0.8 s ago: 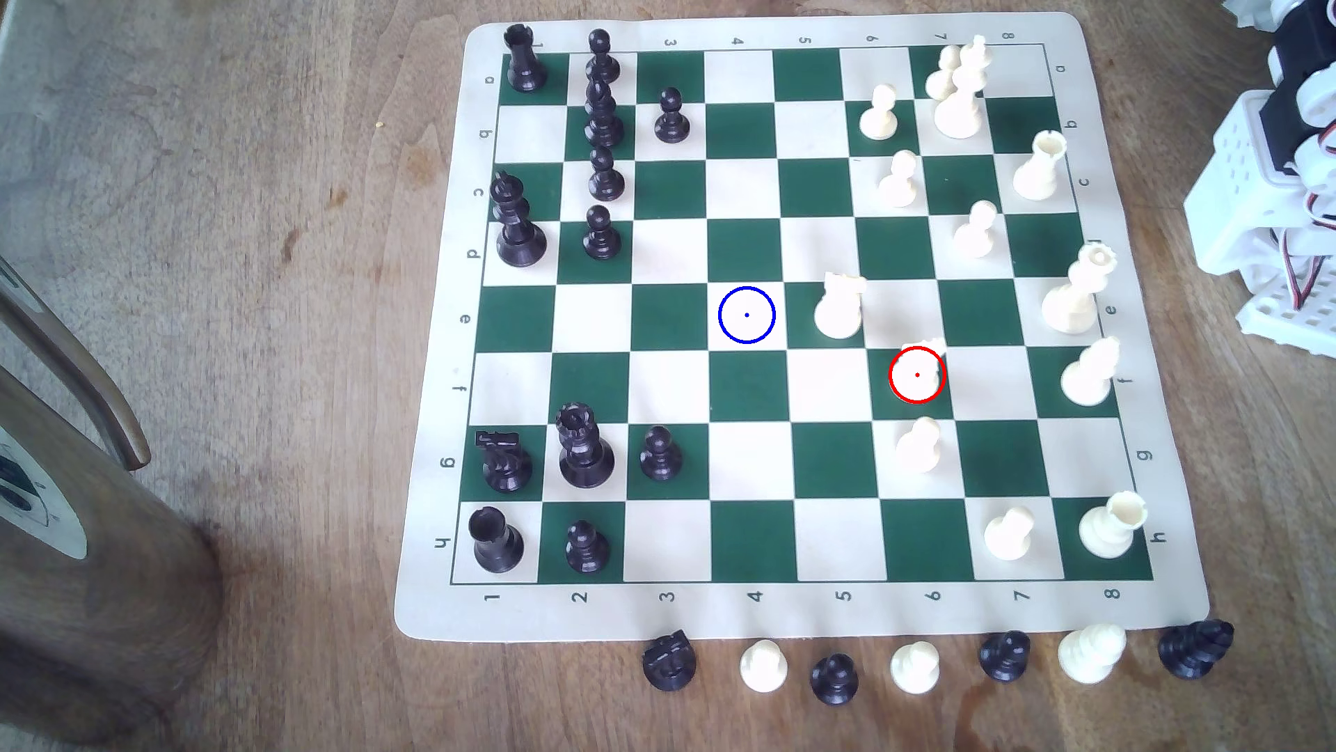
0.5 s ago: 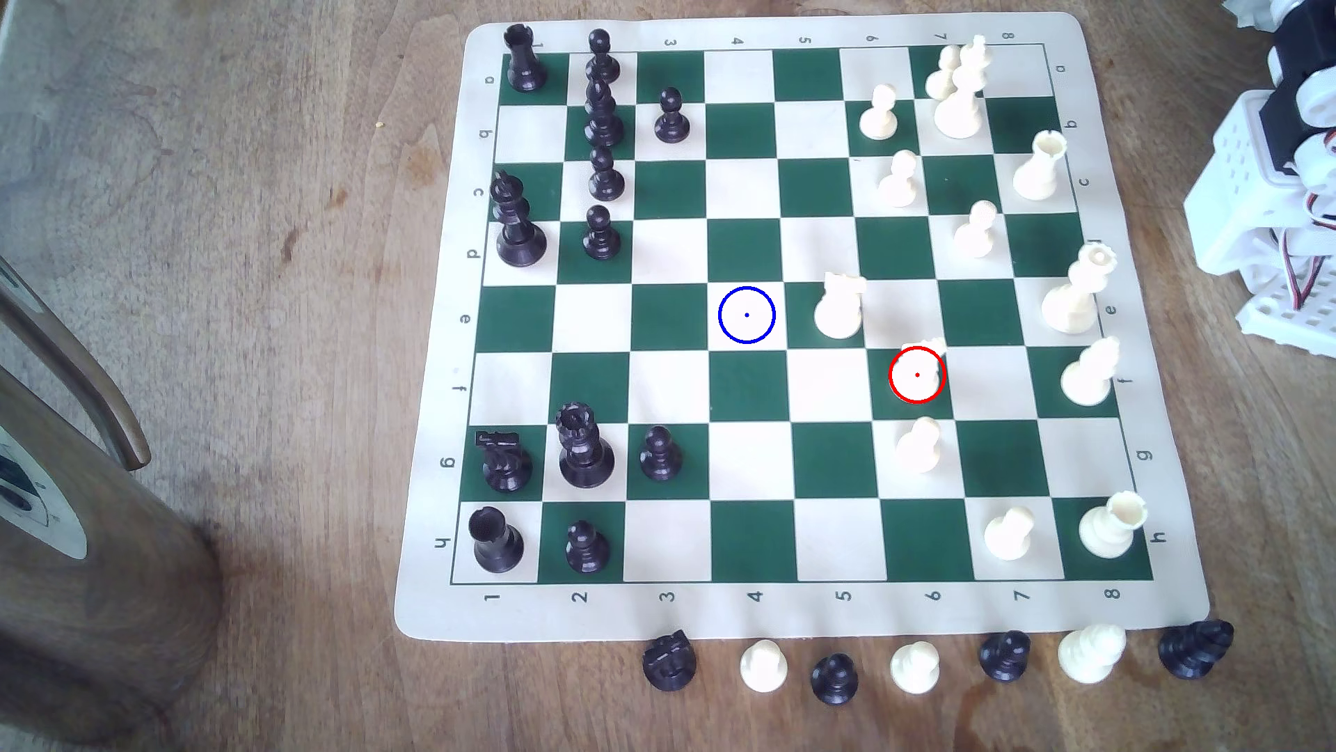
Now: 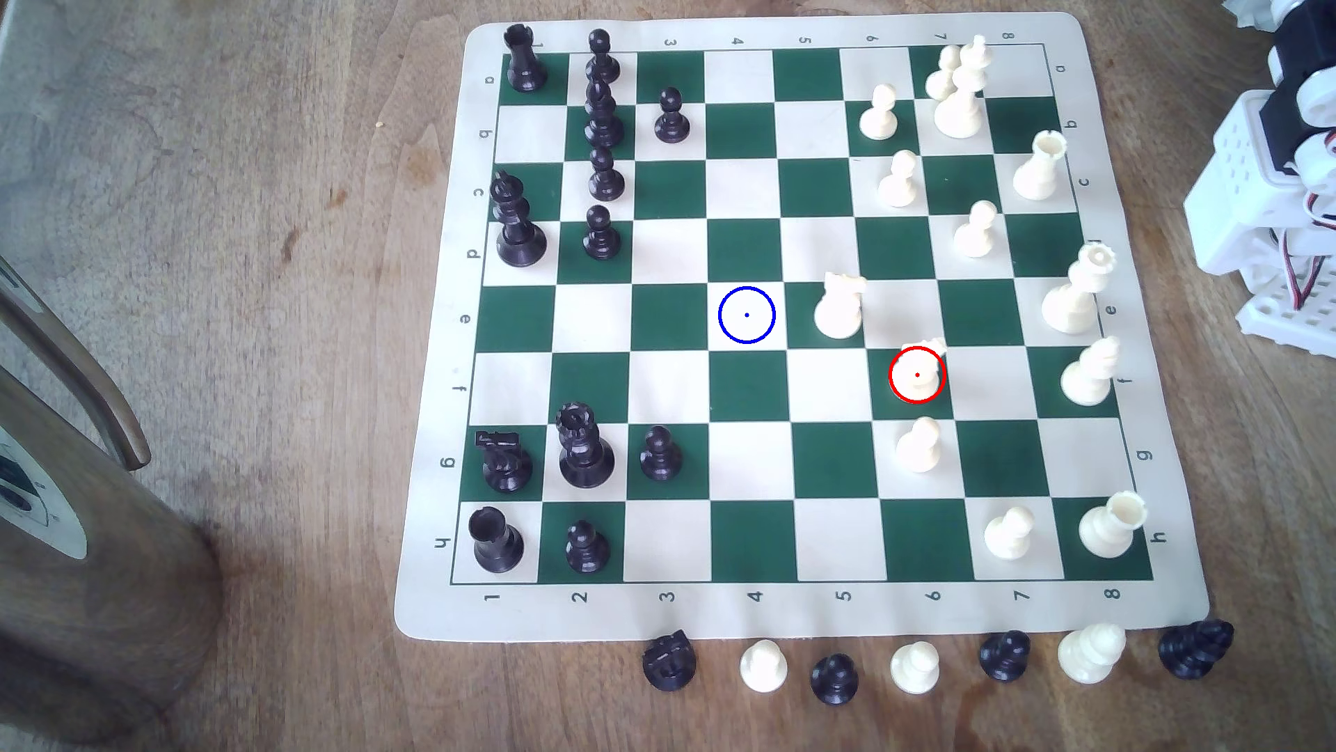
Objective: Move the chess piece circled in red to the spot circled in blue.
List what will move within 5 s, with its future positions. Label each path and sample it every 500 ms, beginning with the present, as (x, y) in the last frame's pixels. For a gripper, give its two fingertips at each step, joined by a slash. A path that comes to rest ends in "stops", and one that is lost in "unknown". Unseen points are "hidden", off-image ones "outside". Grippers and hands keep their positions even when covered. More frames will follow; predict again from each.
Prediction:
white chess knight: (918, 370) (918, 370) (918, 370) (918, 370) (918, 370) (918, 370) (918, 367) (916, 361) (915, 356) (858, 324) (787, 286)
gripper: outside outside (902, 77)/(898, 55) (850, 248)/(834, 203) (922, 304)/(907, 266) (928, 340)/(909, 296) (915, 361)/(896, 317) (905, 370)/(889, 333) (907, 369)/(904, 363) (904, 350)/(901, 343) (756, 245)/(756, 238)

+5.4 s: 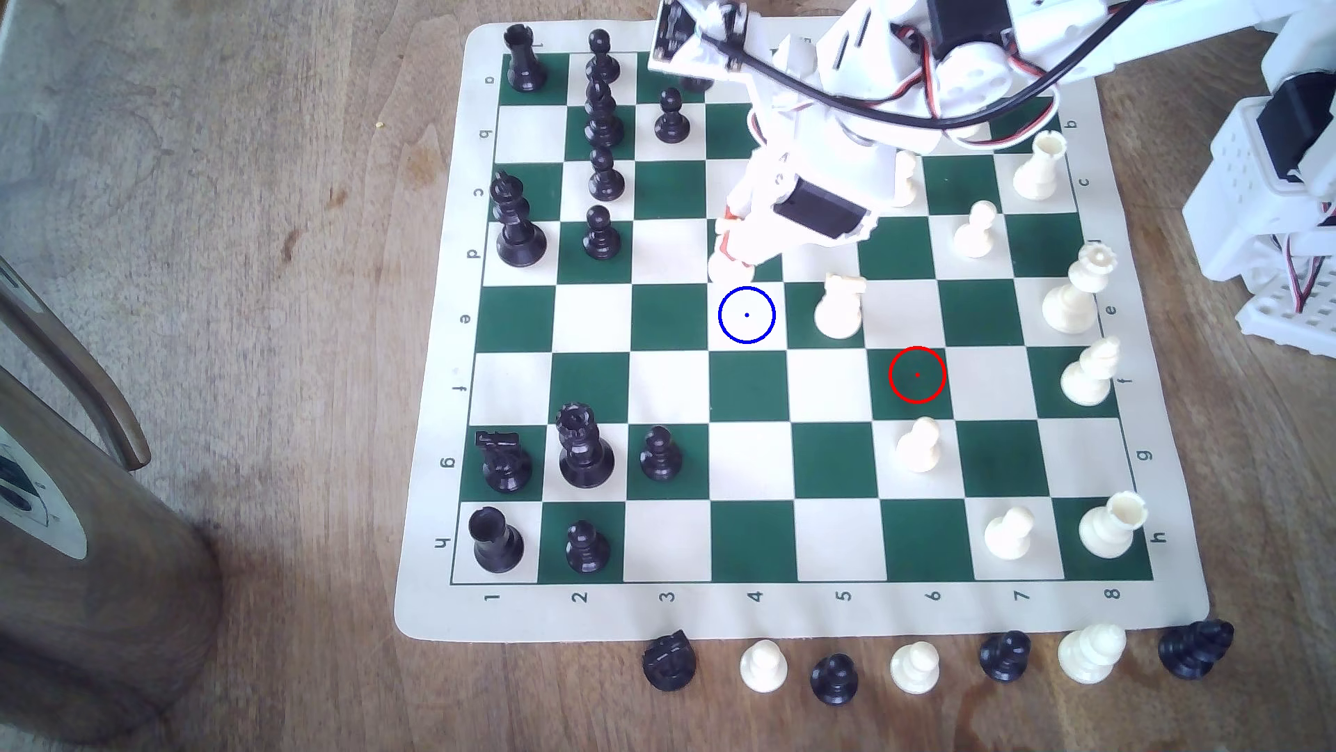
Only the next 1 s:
white chess knight: (731, 255) (744, 276) (749, 305)
gripper: (717, 259)/(717, 253) (728, 297)/(728, 291) (731, 313)/(730, 307)

